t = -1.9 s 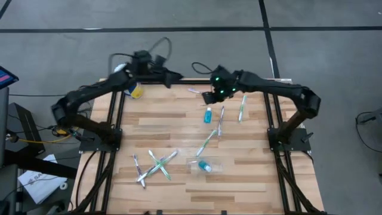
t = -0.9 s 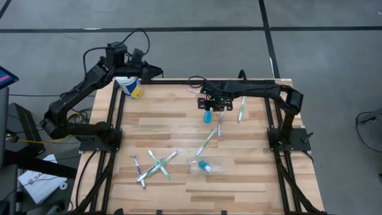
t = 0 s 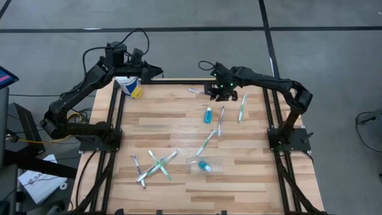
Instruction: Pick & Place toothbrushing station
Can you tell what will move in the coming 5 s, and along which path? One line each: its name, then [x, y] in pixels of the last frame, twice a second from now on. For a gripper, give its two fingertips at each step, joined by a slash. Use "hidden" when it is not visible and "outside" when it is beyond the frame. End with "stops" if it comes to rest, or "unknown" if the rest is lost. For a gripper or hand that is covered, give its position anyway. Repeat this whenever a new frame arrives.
small blue mouthwash bottle: [208, 115] [208, 115] [207, 115] [206, 115] [206, 115] [205, 114] [204, 113] [202, 111] [196, 116] [189, 112] [190, 102]
robot's left gripper: [161, 69]/[163, 71] [161, 69]/[163, 71] [162, 69]/[163, 71] [165, 73]/[167, 75] [166, 73]/[167, 75] [166, 73]/[167, 75] [164, 74]/[165, 76] [163, 75]/[165, 77] [162, 74]/[164, 76] [162, 73]/[165, 75] [185, 82]/[186, 83]
robot's right gripper: [211, 99]/[215, 101] [205, 106]/[212, 108] [204, 113]/[210, 114] [203, 118]/[209, 119] [203, 115]/[209, 116] [198, 111]/[204, 113] [199, 115]/[205, 117] [200, 114]/[201, 114] [194, 119]/[195, 119] [189, 116]/[189, 116] [187, 116]/[188, 116]

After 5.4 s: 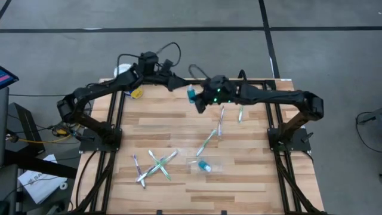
small blue mouthwash bottle: [191, 94] [191, 94] [191, 92] [191, 89] [193, 97] [207, 134] [208, 145] [209, 155] [207, 161] [204, 161] [202, 161]
robot's left gripper: [189, 83]/[190, 85] [195, 83]/[196, 84] [195, 85]/[196, 86] [194, 83]/[195, 85] [196, 92]/[196, 94] [212, 130]/[212, 134] [215, 149]/[214, 152] [215, 152]/[214, 156] [212, 156]/[212, 160] [211, 155]/[210, 159] [212, 152]/[210, 162]
robot's right gripper: [192, 99]/[192, 98] [192, 97]/[192, 96] [192, 93]/[193, 92] [192, 91]/[193, 90] [209, 80]/[214, 75] [225, 72]/[229, 67] [229, 74]/[234, 68] [229, 75]/[233, 68] [229, 74]/[233, 68] [228, 74]/[232, 68] [226, 76]/[229, 69]

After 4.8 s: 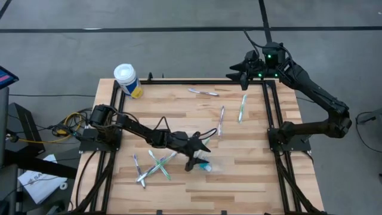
robot's left gripper: [211, 152]/[209, 162] [216, 142]/[215, 151] [208, 118]/[208, 125] [199, 133]/[199, 134] [205, 148]/[205, 148] [207, 152]/[207, 152] [211, 158]/[211, 158] [213, 140]/[213, 140] [193, 92]/[193, 93] [180, 80]/[183, 85] [178, 82]/[180, 87]
robot's right gripper: [226, 75]/[229, 68] [226, 75]/[229, 68] [224, 78]/[227, 71] [223, 79]/[226, 73] [224, 78]/[225, 74] [224, 78]/[225, 75] [224, 79]/[225, 76] [223, 78]/[224, 75] [219, 74]/[220, 71] [223, 88]/[226, 87] [238, 91]/[241, 91]

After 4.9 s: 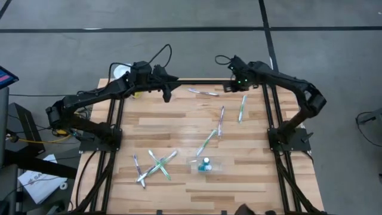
green and white toothbrush: [242, 109] [242, 109] [242, 109] [242, 109] [235, 103] [225, 94] [228, 128] [222, 142] [218, 152] [218, 157] [217, 160]
robot's left gripper: [179, 79]/[181, 84] [178, 90]/[179, 95] stops
robot's right gripper: [233, 91]/[236, 90] [240, 94]/[245, 94] [239, 104]/[247, 104] [240, 108]/[246, 108] [233, 107]/[233, 107] [224, 97]/[224, 97] [226, 131]/[226, 131] [219, 145]/[219, 144] [217, 154]/[217, 154] [217, 160]/[217, 160] [215, 164]/[217, 162]

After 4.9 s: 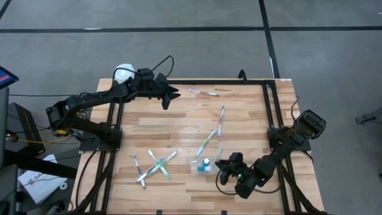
green and white toothbrush: [206, 143] [206, 143] [206, 143] [206, 143] [206, 143] [206, 143] [205, 143] [204, 143] [202, 143] [208, 128] [213, 114]
robot's left gripper: [179, 90]/[180, 94] [179, 90]/[180, 94] [179, 95]/[181, 99] [176, 110]/[178, 113] [180, 102]/[182, 104] [181, 106]/[182, 109] [180, 104]/[180, 107] [180, 105]/[180, 108] [179, 106]/[180, 109] [178, 111]/[178, 114] [179, 110]/[179, 113]
robot's right gripper: [215, 163]/[217, 161] [213, 169]/[218, 163] [222, 149]/[226, 143] [222, 123]/[226, 123] [209, 127]/[214, 129] [206, 133]/[212, 137] [210, 133]/[216, 136] [211, 128]/[217, 131] [206, 131]/[211, 135] [205, 131]/[206, 132] [195, 108]/[195, 108]

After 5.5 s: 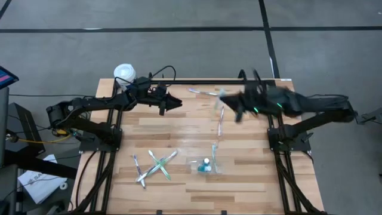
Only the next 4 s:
green and white toothbrush: [219, 99] [233, 148] [227, 157] [221, 160] [217, 162] [215, 163] stops
robot's left gripper: [182, 102]/[183, 105] [187, 111]/[188, 114] [188, 117]/[189, 120] [189, 117]/[189, 120] [189, 117]/[189, 120] [189, 117]/[189, 120] [188, 117]/[189, 120] [182, 120]/[184, 124] [155, 138]/[160, 139]
robot's right gripper: [220, 98]/[220, 98] [235, 144]/[235, 144] [228, 154]/[228, 154] [223, 155]/[223, 155] [219, 160]/[219, 160] [218, 164]/[219, 162] [222, 163]/[223, 156] [227, 143]/[228, 138] [227, 144]/[227, 139]

